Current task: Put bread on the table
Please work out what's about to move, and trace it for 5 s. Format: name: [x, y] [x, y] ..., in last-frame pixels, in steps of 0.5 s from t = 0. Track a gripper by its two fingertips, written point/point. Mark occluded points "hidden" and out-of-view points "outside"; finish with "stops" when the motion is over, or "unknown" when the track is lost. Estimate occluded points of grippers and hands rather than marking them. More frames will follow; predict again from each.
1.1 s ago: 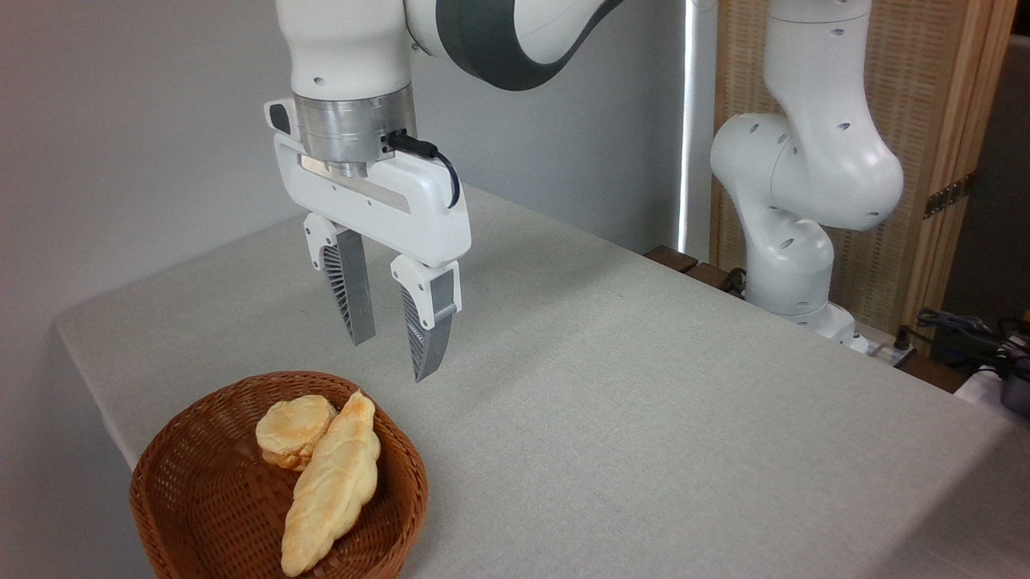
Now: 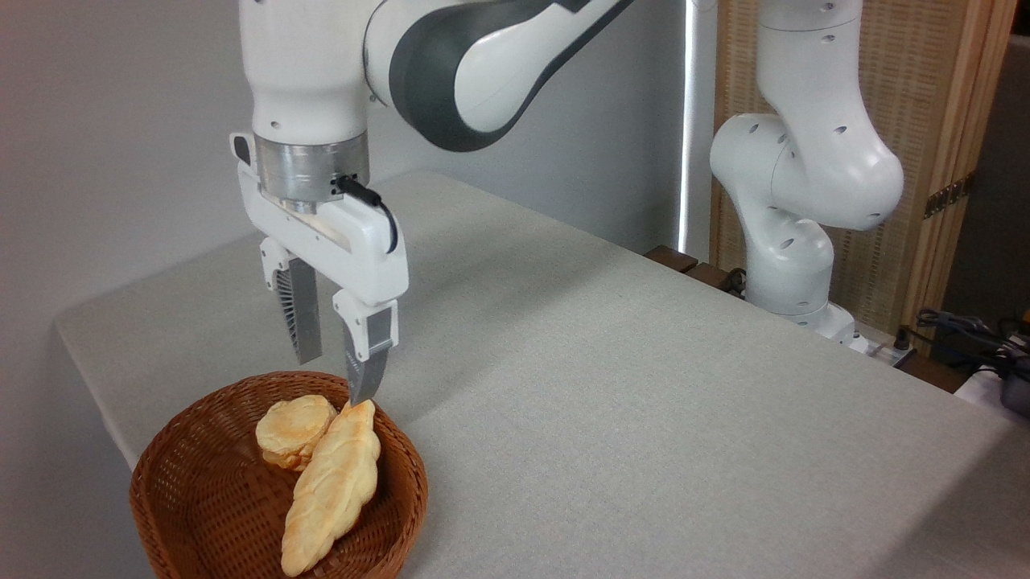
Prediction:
round bread bun: [296, 433] [296, 434] [291, 436] [288, 436] [286, 436] [282, 435] [274, 419] [283, 369] [373, 326] [409, 333] [436, 368]
robot gripper: [309, 359]/[362, 400] [273, 385]/[318, 433] [266, 408]/[305, 447] [263, 417]/[300, 455] [265, 419]/[298, 453] [267, 423]/[290, 444] [258, 406]/[279, 428] [267, 353]/[289, 376] [359, 314]/[381, 335] [391, 318]/[415, 341] [388, 328]/[430, 362]

